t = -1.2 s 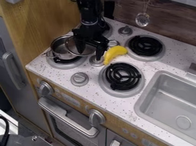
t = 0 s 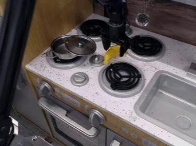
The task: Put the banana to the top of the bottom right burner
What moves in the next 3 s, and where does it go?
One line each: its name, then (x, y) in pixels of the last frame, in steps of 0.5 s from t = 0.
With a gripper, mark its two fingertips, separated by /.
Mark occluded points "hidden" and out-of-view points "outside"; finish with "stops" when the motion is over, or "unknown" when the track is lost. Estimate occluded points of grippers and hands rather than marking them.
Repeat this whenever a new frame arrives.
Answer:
yellow toy banana: (114, 53) (114, 53) (119, 48) (116, 60) (116, 76) (123, 79) (125, 79)
black robot gripper: (106, 50)/(121, 56) (105, 55)/(119, 61) (109, 53)/(121, 57) (105, 64)/(117, 70) (104, 80)/(117, 86) (108, 81)/(123, 89) (107, 80)/(125, 90)

